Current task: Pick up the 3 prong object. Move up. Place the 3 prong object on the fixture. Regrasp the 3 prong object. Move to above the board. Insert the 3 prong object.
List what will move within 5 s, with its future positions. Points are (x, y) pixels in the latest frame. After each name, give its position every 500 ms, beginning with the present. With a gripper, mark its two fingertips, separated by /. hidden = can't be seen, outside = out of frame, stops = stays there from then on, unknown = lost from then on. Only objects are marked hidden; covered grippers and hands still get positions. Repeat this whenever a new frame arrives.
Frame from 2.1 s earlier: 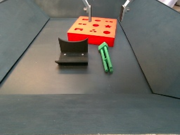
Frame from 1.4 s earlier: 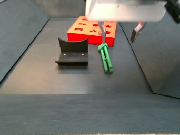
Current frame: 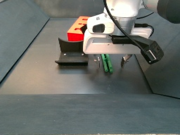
green 3 prong object: (106, 56) (110, 56) (109, 55) (109, 54) (110, 45) (112, 32) (113, 18) (109, 9) (99, 6) (90, 6) (81, 5)
gripper: (100, 67)/(120, 67) (106, 67)/(116, 67) (105, 66)/(115, 66) (105, 65)/(114, 66) (106, 56)/(116, 56) (107, 47)/(117, 47) (109, 29)/(121, 30) (104, 20)/(115, 20) (93, 19)/(104, 19) (84, 18)/(95, 19) (75, 18)/(87, 18)

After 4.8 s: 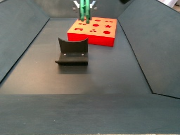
green 3 prong object: (85, 5) (76, 4) (73, 14) hidden hidden hidden hidden (71, 47) stops
gripper: (78, 18)/(90, 18) (70, 17)/(81, 17) (67, 28)/(78, 28) (69, 45)/(78, 45) (68, 55)/(77, 55) (61, 52)/(82, 52) (58, 38)/(81, 38) (56, 22)/(79, 21) outside outside outside

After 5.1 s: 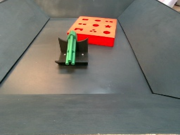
green 3 prong object: (71, 47) (71, 47) (71, 47) (71, 47) (71, 47) (71, 47) (71, 47) (69, 34) (66, 21) hidden hidden
gripper: outside outside outside outside (61, 11)/(84, 9) (63, 28)/(83, 26) (64, 39)/(83, 37) (67, 29)/(76, 28) (61, 8)/(71, 8) outside outside

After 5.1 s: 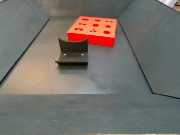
green 3 prong object: hidden hidden hidden hidden hidden hidden hidden (79, 0) (80, 2) (81, 4) (83, 5)

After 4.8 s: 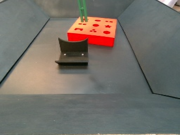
green 3 prong object: (82, 5) (85, 4) (92, 1) (94, 1) (94, 1) (93, 1) (90, 1) (88, 2) (88, 3) (89, 4) (89, 6)

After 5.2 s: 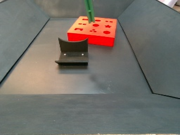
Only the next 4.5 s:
green 3 prong object: (89, 6) (89, 8) (88, 9) (89, 10) (89, 11) (89, 12) (90, 14) (90, 16) (92, 18) (96, 21)
gripper: outside outside outside outside outside outside (83, 1)/outside (83, 5)/(88, 2) (86, 9)/(91, 5) (94, 14)/(99, 11)

